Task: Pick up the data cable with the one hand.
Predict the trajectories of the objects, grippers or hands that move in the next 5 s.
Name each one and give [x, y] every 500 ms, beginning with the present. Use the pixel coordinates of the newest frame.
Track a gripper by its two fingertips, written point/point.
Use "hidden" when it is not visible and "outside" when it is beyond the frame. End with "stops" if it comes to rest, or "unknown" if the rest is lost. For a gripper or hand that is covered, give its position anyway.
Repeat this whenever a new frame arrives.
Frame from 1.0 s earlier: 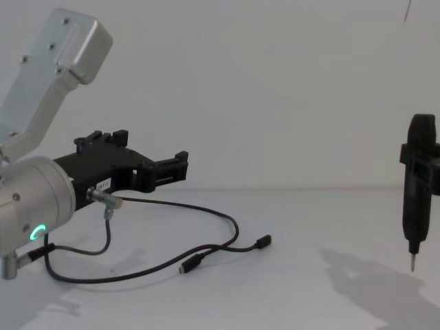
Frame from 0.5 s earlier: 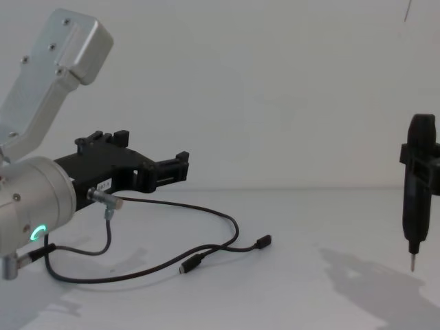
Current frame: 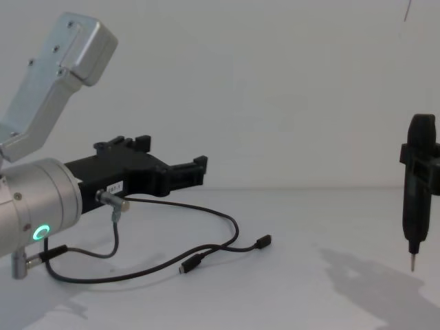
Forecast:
black data cable: [155, 237] [155, 237] [155, 237] [155, 237] [155, 237] [155, 237] [155, 237] [155, 237] [155, 237] [158, 236] [165, 230]
left gripper: [203, 164]/[146, 143] [224, 185]/[173, 165] [234, 220]/[192, 201] [228, 237]/[191, 217] [225, 248]/[189, 224] [222, 260]/[188, 231] [220, 269]/[188, 238] [219, 265]/[195, 242] [217, 261]/[203, 245] [212, 250]/[205, 242] [213, 226]/[210, 221]

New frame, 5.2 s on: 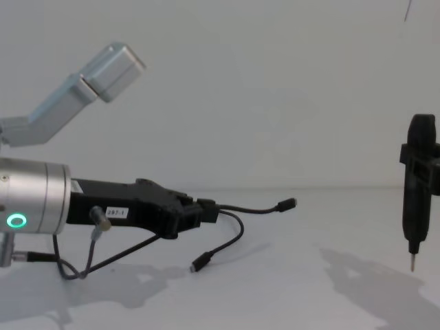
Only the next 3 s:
black data cable: [168, 226] [173, 222] [175, 219] stops
black voltage tester pen: [418, 187] [393, 155] [361, 112] [346, 96] [334, 101] [329, 110] [333, 110]
left gripper: [216, 213]/[212, 208] [219, 203]/[215, 197] [220, 198]/[217, 193] stops
right gripper: [405, 154]/[428, 152] [383, 122]/[407, 122] [353, 78]/[376, 80] [340, 62]/[363, 65] [329, 70]/[352, 72] [323, 80]/[346, 82] [328, 81]/[351, 83]

